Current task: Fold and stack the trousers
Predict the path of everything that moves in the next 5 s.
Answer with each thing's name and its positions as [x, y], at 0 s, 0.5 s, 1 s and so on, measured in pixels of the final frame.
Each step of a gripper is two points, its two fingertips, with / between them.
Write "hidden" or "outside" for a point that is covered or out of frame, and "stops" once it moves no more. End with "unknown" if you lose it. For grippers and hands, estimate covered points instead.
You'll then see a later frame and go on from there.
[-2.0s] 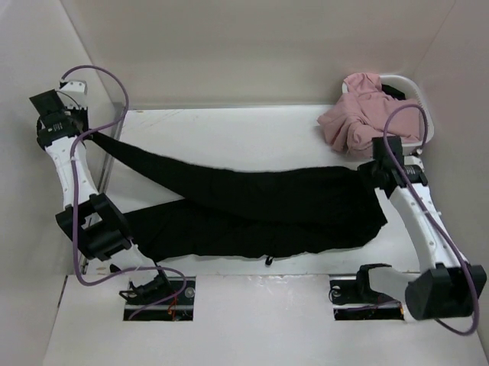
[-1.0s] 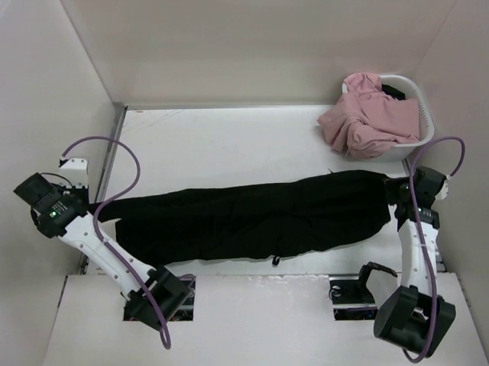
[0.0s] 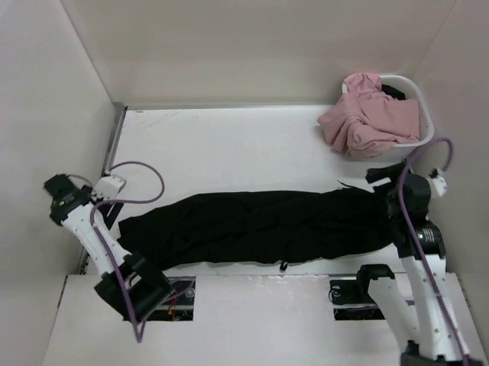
black trousers: [260, 227] [260, 227] [260, 226] [255, 200] [250, 178] [249, 178] [245, 181] [237, 184] [234, 184] [240, 186] [246, 188]
robot's left gripper: [89, 217]/[107, 226] [197, 195]/[202, 212] [204, 228]/[207, 245] [192, 179]/[199, 193] [183, 167]/[190, 181] [180, 167]/[189, 181] [169, 171]/[179, 183] [164, 172]/[176, 183] [158, 177]/[170, 188] [153, 183]/[165, 195] [151, 181]/[166, 193]
robot's right gripper: [370, 169]/[381, 189] [304, 208]/[314, 214] [314, 233]/[320, 240] [313, 187]/[320, 194] [318, 162]/[336, 180] [308, 152]/[321, 172] [324, 178]/[324, 178] [324, 216]/[336, 240] [342, 201]/[346, 226] [339, 192]/[344, 214] [361, 192]/[362, 194]

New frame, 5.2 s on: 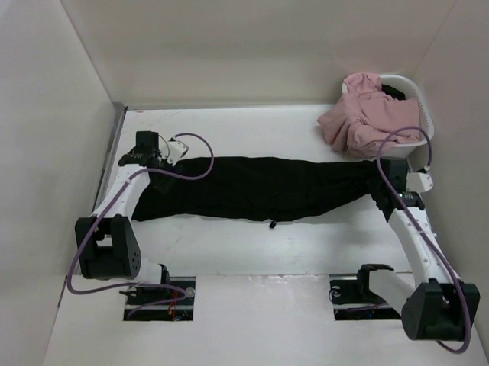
black trousers: [248, 188] [236, 188] [222, 189] [222, 189] [228, 191] [229, 191] [232, 190] [249, 187] [265, 182] [247, 191] [232, 200]
robot's left gripper: [150, 175]/[166, 187] [144, 190]/[160, 198] [144, 189]/[159, 197] [147, 159]/[164, 168] [227, 186]/[238, 200] [225, 189]/[237, 202] [224, 186]/[235, 199] [186, 159]/[203, 170] [187, 177]/[203, 185] [193, 172]/[205, 177] [173, 150]/[189, 155]
robot's right gripper: [375, 183]/[376, 185] [287, 149]/[290, 149] [219, 182]/[238, 179] [268, 148]/[270, 148] [289, 202]/[290, 202] [301, 174]/[319, 187] [290, 186]/[302, 195] [321, 164]/[322, 165] [266, 148]/[267, 148] [213, 176]/[217, 175] [193, 186]/[212, 177]

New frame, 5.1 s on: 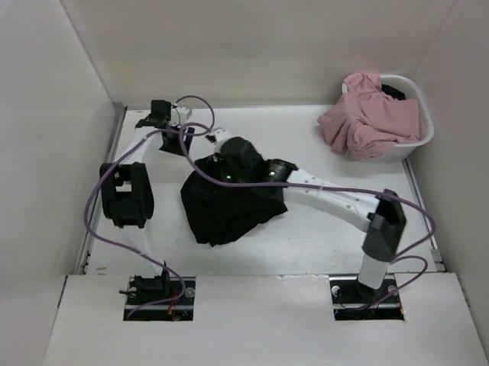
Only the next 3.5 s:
black trousers: [230, 201] [234, 197] [241, 191] [246, 185] stops
robot's left gripper: [173, 150]/[189, 155] [214, 202]/[226, 214] [209, 204]/[220, 219] [209, 174]/[221, 190] [162, 141]/[185, 151] [102, 187]/[127, 178] [103, 191]/[128, 182] [105, 191]/[130, 183]
robot's right gripper: [193, 186]/[212, 177] [258, 187]/[279, 193] [267, 213]/[267, 213] [284, 191]/[285, 193] [306, 155]/[326, 165] [331, 174]/[357, 182] [342, 174]/[369, 184] [350, 178]/[378, 189]

